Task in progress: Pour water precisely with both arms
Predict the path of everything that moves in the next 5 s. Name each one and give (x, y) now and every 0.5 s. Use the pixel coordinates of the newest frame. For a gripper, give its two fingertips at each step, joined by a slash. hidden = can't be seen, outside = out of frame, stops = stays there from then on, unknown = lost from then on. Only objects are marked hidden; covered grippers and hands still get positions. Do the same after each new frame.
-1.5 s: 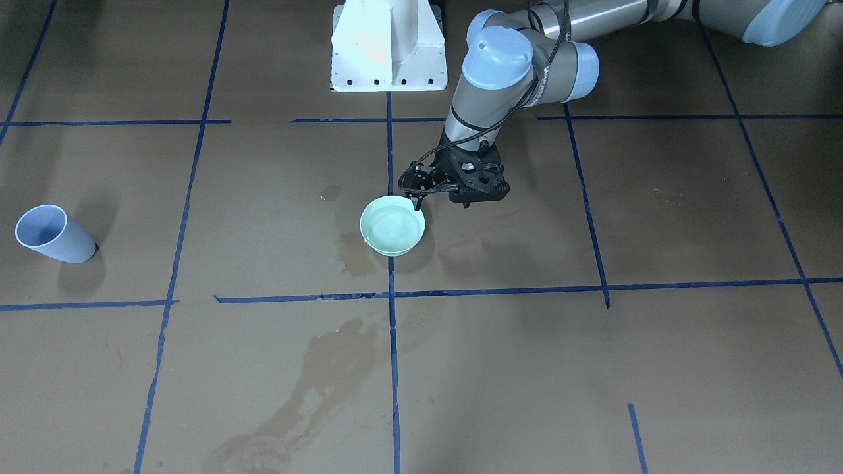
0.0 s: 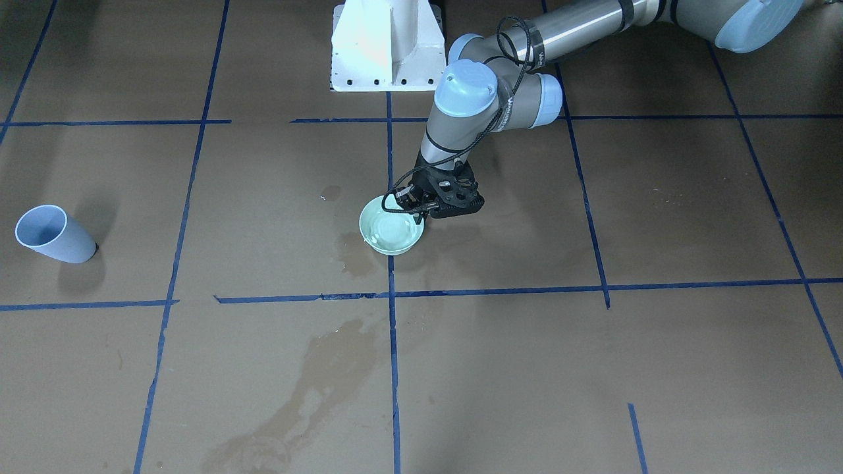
pale green bowl: (391, 225) (439, 228) (488, 231) (551, 229) (648, 217) (745, 206) (726, 219) (707, 230) (693, 233) stops
robot's left gripper: (417, 222)/(416, 223) (417, 223)/(416, 224) (468, 228)/(466, 228) (590, 239)/(589, 239) (722, 225)/(721, 225) (771, 213)/(770, 213) (764, 226)/(763, 226) (724, 232)/(723, 232) (721, 232)/(715, 231) (734, 231)/(705, 228) (764, 234)/(725, 225)

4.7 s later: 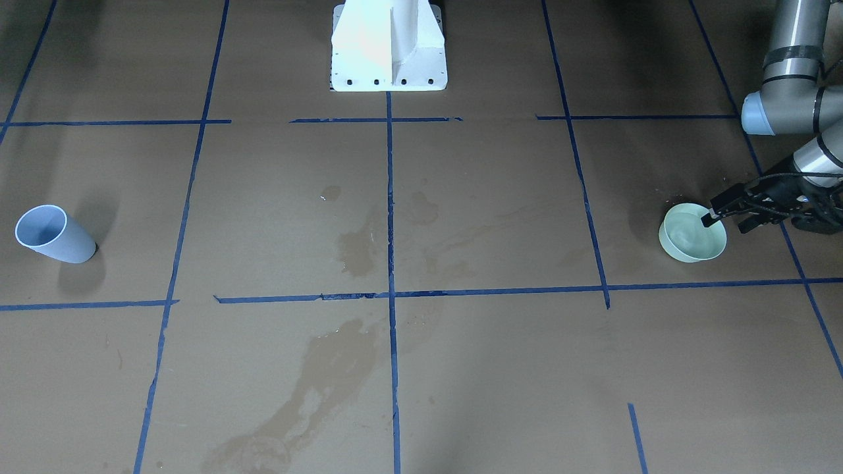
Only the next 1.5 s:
robot's left gripper: (738, 231)/(704, 225) (794, 233)/(752, 223) outside/(835, 194) outside

